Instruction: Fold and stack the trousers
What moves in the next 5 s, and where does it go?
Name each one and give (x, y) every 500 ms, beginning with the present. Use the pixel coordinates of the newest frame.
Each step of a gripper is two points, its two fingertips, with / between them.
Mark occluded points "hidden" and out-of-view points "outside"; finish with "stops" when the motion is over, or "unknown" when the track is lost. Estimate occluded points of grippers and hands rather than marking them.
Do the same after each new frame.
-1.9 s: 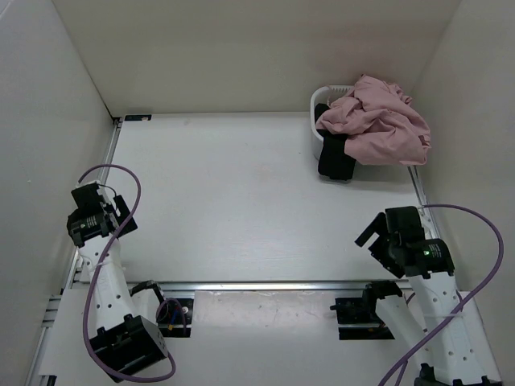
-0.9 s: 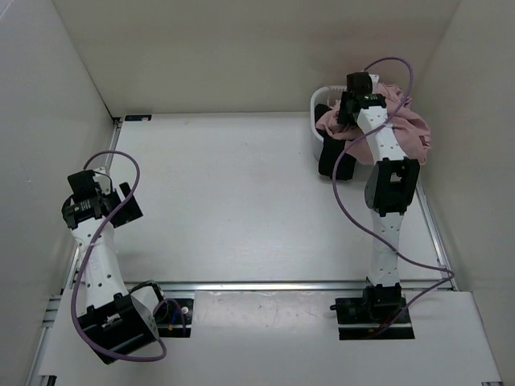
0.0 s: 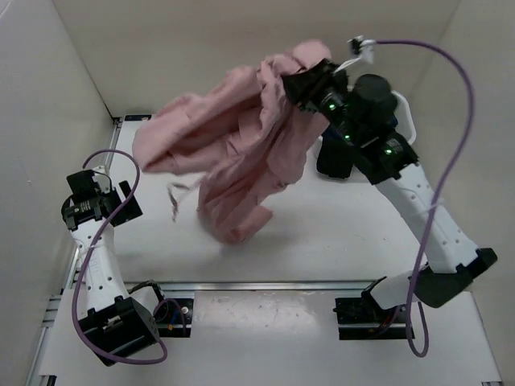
pink trousers: (237, 141) (244, 214) (244, 216) (244, 215) (243, 216) (236, 222) (234, 196) (253, 151) (262, 197) (262, 212) (268, 222)
robot's left gripper: (111, 223)/(138, 212) (113, 220)/(139, 209) (191, 209)/(215, 216) (234, 213)/(246, 223) (221, 194)/(222, 195) (152, 211)/(153, 211) (102, 162)/(103, 162) (65, 130)/(66, 130) (119, 248)/(126, 245) (93, 265)/(119, 252) (91, 268)/(115, 252)
robot's right gripper: (281, 77)/(287, 79) (292, 172)/(315, 180) (283, 178)/(305, 183) (276, 154)/(295, 162) (257, 138)/(278, 147) (219, 178)/(240, 175) (266, 121)/(266, 121) (349, 99)/(349, 99) (346, 246)/(363, 266) (358, 242)/(375, 263) (400, 252)/(400, 252)

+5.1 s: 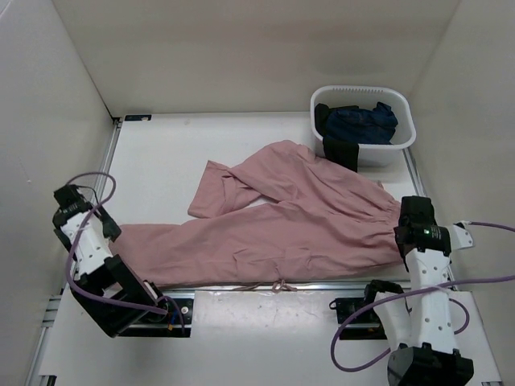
pink trousers: (270, 225) (266, 228) (266, 228) (261, 230) (259, 229) (261, 223) (265, 214) (259, 242) (260, 241) (269, 230) (270, 231)
robot's left gripper: (86, 255)/(111, 239) (176, 188)/(200, 191) (190, 207)/(191, 207) (119, 193)/(145, 189) (146, 183)/(169, 180) (155, 177)/(156, 177) (102, 152)/(103, 152) (102, 250)/(104, 249) (93, 246)/(95, 245) (68, 168)/(70, 167) (101, 218)/(116, 211)
robot's right gripper: (407, 240)/(415, 264) (408, 198)/(422, 222) (388, 234)/(389, 235) (391, 218)/(396, 226) (382, 186)/(391, 201) (383, 193)/(383, 193) (410, 179)/(410, 179) (392, 255)/(392, 255) (400, 245)/(400, 245) (421, 176)/(421, 176) (399, 205)/(399, 205)

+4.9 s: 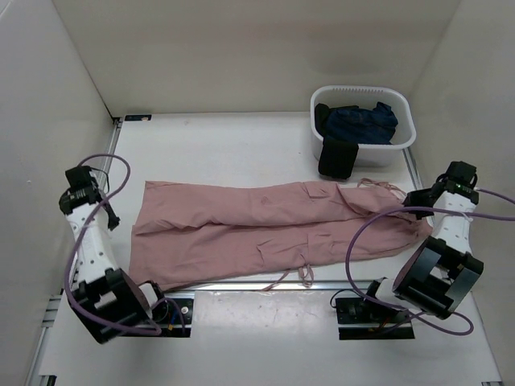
pink trousers: (270, 231) (270, 231) (270, 231) (261, 214) (266, 233) (267, 238) stops
robot's left gripper: (101, 231)/(110, 227) (134, 189)/(157, 184) (150, 192)/(154, 191) (113, 156)/(114, 156) (120, 240)/(120, 240) (114, 256)/(116, 256) (118, 266)/(120, 265) (116, 267)/(118, 266) (112, 262)/(114, 261) (111, 273)/(134, 263) (107, 226)/(134, 214)
robot's right gripper: (404, 205)/(404, 205) (392, 207)/(392, 207) (394, 209)/(394, 209) (404, 184)/(404, 184) (409, 207)/(409, 207) (409, 216)/(411, 223) (329, 176)/(351, 184) (263, 204)/(285, 197) (288, 224)/(288, 224) (299, 253)/(299, 253) (263, 206)/(264, 206)

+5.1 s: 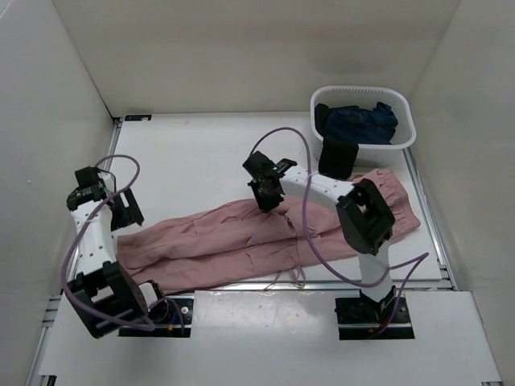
robot's left gripper: (114, 234)/(140, 223) (122, 244)/(148, 234) (142, 269)/(161, 265) (146, 275)/(157, 273) (141, 286)/(162, 282) (137, 240)/(165, 235) (142, 263)/(169, 258) (142, 272)/(169, 268) (141, 280)/(168, 275) (135, 259)/(163, 254) (136, 260)/(162, 256)
robot's right gripper: (264, 211)/(265, 210) (281, 241)/(281, 241) (284, 243)/(284, 243) (272, 227)/(272, 227) (298, 259)/(298, 259) (292, 225)/(315, 221) (344, 190)/(368, 198) (359, 195)/(359, 195) (381, 237)/(387, 243) (407, 234)/(419, 254) (382, 228)/(383, 229)

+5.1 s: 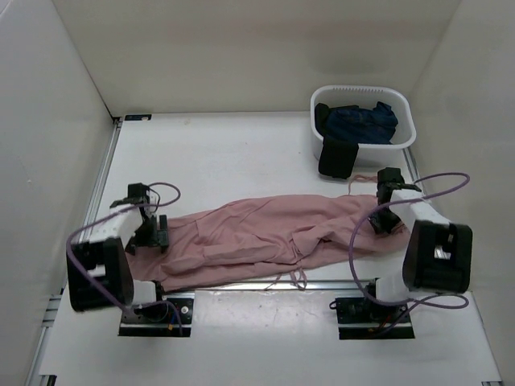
pink trousers: (268, 238) (262, 201) (261, 200) (261, 202) (255, 204) (253, 205) (251, 206) (250, 208) (249, 210) (258, 210) (287, 212)
robot's left gripper: (135, 253)/(161, 250) (128, 194)/(152, 191) (114, 214)/(139, 208) (106, 216)/(130, 208) (101, 219)/(126, 211) (155, 195)/(180, 197) (147, 213)/(172, 216) (144, 218)/(170, 220) (144, 220)/(169, 222) (145, 225)/(171, 228) (148, 226)/(174, 228)
robot's right gripper: (379, 232)/(379, 232) (376, 212)/(376, 212) (298, 158)/(298, 158) (236, 199)/(236, 199) (244, 225)/(244, 225) (294, 183)/(294, 183) (337, 230)/(337, 230) (376, 208)/(395, 226) (367, 212)/(381, 233) (389, 223)/(390, 224) (385, 149)/(387, 150)

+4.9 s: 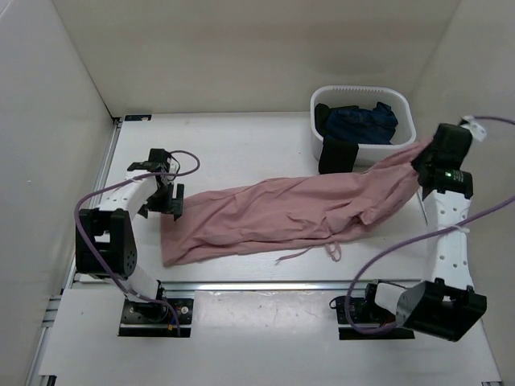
pink trousers: (291, 210) (272, 220) (271, 221) (272, 221) (275, 222) (277, 222) (282, 223) (312, 219) (322, 241) (322, 246) (320, 246)
robot's left gripper: (148, 217)/(174, 219) (149, 234)/(175, 237) (150, 234)/(175, 237) (149, 234)/(175, 237) (149, 234)/(175, 237) (149, 234)/(175, 237) (150, 230)/(175, 232) (153, 220)/(178, 222) stops
robot's right gripper: (424, 161)/(425, 162) (288, 198)/(289, 198) (252, 218)/(274, 208) (327, 218)/(327, 218) (324, 207)/(347, 216) (352, 221)/(374, 237) (367, 223)/(368, 224) (297, 181)/(298, 181) (305, 234)/(307, 233) (304, 291)/(320, 272) (325, 263)/(325, 263)

